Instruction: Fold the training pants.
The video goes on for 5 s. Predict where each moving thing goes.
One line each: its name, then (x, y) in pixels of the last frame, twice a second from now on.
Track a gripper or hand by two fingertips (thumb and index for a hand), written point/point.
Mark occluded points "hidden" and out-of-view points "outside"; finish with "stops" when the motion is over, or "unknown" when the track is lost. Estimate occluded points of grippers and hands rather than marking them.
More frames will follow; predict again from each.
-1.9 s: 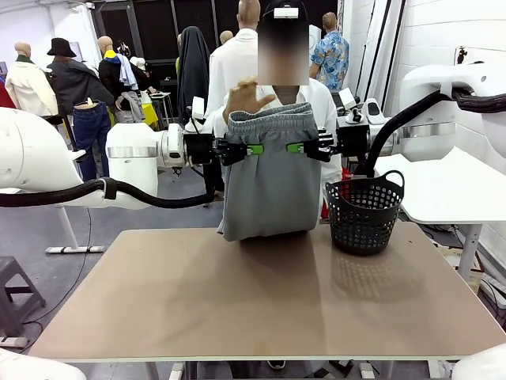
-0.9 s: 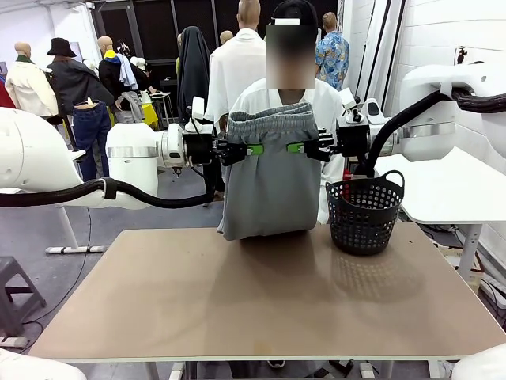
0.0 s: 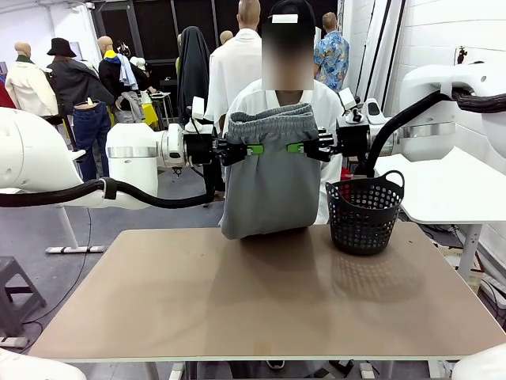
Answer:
grey training pants: (270, 173) (270, 173) (270, 171) (271, 177) (272, 186) (271, 184) (271, 186) (271, 186) (271, 190) stops
hand on the left: outside outside outside outside outside outside outside outside outside (235, 117)/(232, 123) (236, 103)/(234, 111)
hand on the right: outside outside outside outside outside outside outside outside outside (309, 115)/(313, 123) (307, 102)/(308, 112)

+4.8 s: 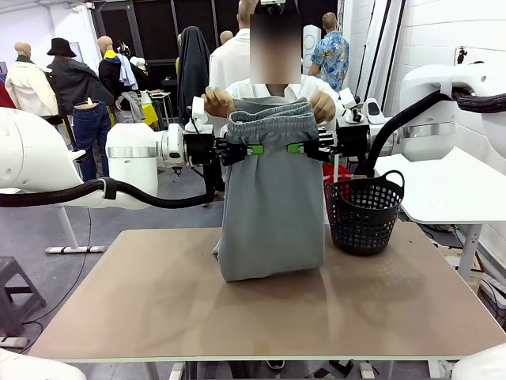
hand on the left: (235, 101)/(232, 110) (238, 106)/(236, 112) (244, 111)/(242, 114) (255, 113)/(256, 120) (267, 115)/(270, 125) (277, 117)/(281, 129) (278, 116)/(280, 126) stops
hand on the right: (308, 101)/(312, 112) (306, 105)/(301, 113) (304, 110)/(292, 116) (302, 111)/(291, 120) (299, 112)/(290, 123) (298, 113)/(289, 126) (309, 97)/(304, 93) outside (321, 209)/(325, 219) stops

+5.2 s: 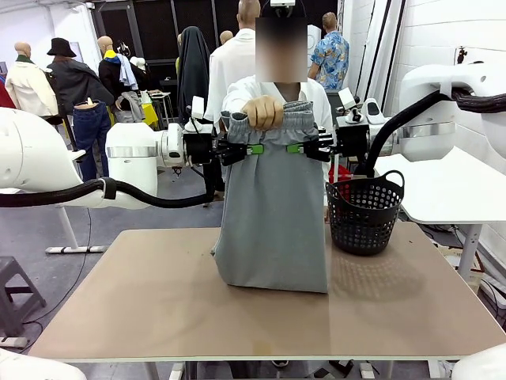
left gripper: (263, 149)/(263, 146) (262, 154)/(260, 146) (257, 159)/(255, 144) (252, 160)/(251, 145) (246, 162)/(246, 146) (243, 163)/(243, 148) (242, 165)/(242, 150) (240, 167)/(241, 152) (239, 163)/(238, 146) (240, 160)/(239, 143) (244, 162)/(242, 145)
right gripper: (287, 149)/(288, 146) (289, 152)/(289, 144) (296, 154)/(294, 140) (300, 155)/(298, 140) (304, 155)/(301, 140) (307, 155)/(304, 140) (309, 156)/(306, 141) (311, 157)/(309, 141) (311, 158)/(309, 142) (312, 157)/(309, 141) (313, 153)/(310, 137)
hand on the left: (277, 115)/(278, 125) (277, 115)/(279, 125) (277, 114)/(279, 124) (277, 114)/(279, 125) (277, 115)/(278, 125) (279, 115)/(281, 125) (282, 115)/(284, 125) (286, 115)/(288, 124) (288, 116)/(290, 126) stops

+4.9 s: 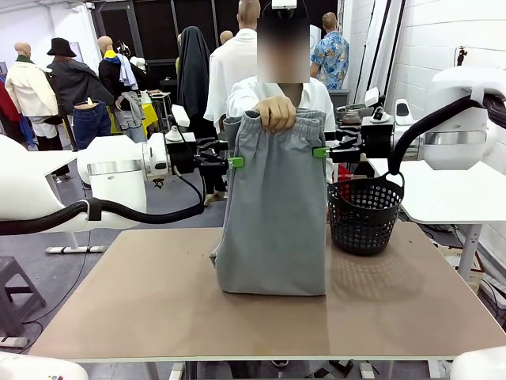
left gripper: (244, 162)/(242, 146) (244, 160)/(242, 143) (241, 162)/(242, 144) (241, 163)/(243, 145) (244, 164)/(246, 146) (247, 165)/(249, 147) (250, 162)/(251, 145) (255, 161)/(255, 144) (262, 161)/(261, 145) (266, 160)/(265, 143) (266, 156)/(266, 139)
right gripper: (313, 153)/(310, 137) (311, 154)/(309, 138) (314, 156)/(311, 141) (314, 158)/(311, 142) (312, 160)/(309, 144) (309, 162)/(306, 146) (301, 163)/(299, 147) (293, 163)/(293, 146) (291, 160)/(290, 144) (286, 162)/(286, 146) (287, 158)/(287, 142)

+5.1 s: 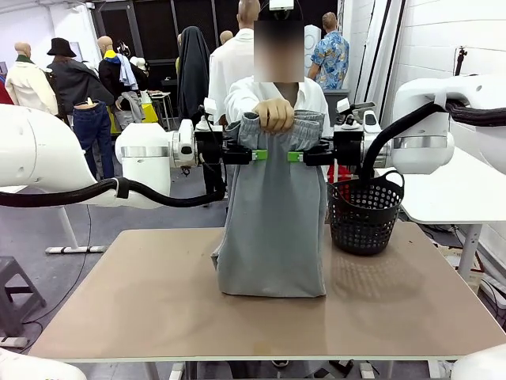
left gripper: (266, 155)/(266, 139) (271, 153)/(269, 141) (271, 150)/(270, 146) (273, 153)/(271, 149) stops

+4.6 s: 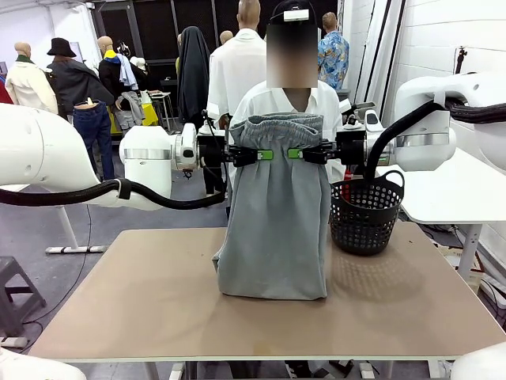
grey training pants: (275, 208) (275, 208) (275, 208) (274, 208) (270, 205) (267, 198) (266, 191) (263, 183) (261, 175) (263, 172) (263, 180)
black perforated basket: (364, 214) (364, 214) (364, 214) (364, 214) (363, 210) (376, 194) (392, 174) (407, 158) (414, 161) stops
left gripper: (273, 155)/(271, 152) (273, 155)/(271, 152) (273, 155)/(271, 152) (272, 156)/(270, 153) (265, 152)/(263, 149) (261, 144)/(260, 141) (259, 136)/(258, 133) (256, 128)/(255, 125) (253, 122)/(252, 119) (253, 122)/(252, 120) (254, 131)/(253, 129)
right gripper: (288, 154)/(289, 150) (288, 154)/(289, 150) (288, 154)/(289, 150) (286, 154)/(287, 151) (280, 150)/(280, 147) (276, 142)/(277, 139) (274, 134)/(275, 131) (271, 126)/(272, 124) (265, 120)/(266, 117) (264, 120)/(265, 117) (265, 129)/(265, 126)
hand on the left: outside outside outside outside (330, 193)/(335, 206) (346, 177)/(352, 187) (365, 156)/(372, 163) (383, 139)/(391, 143) (392, 136)/(399, 141) outside outside
hand on the right: outside outside outside (382, 170)/(396, 177) (373, 172)/(389, 183) (380, 163)/(395, 175) (390, 152)/(405, 165) (400, 143)/(415, 158) (408, 147)/(425, 163) outside outside

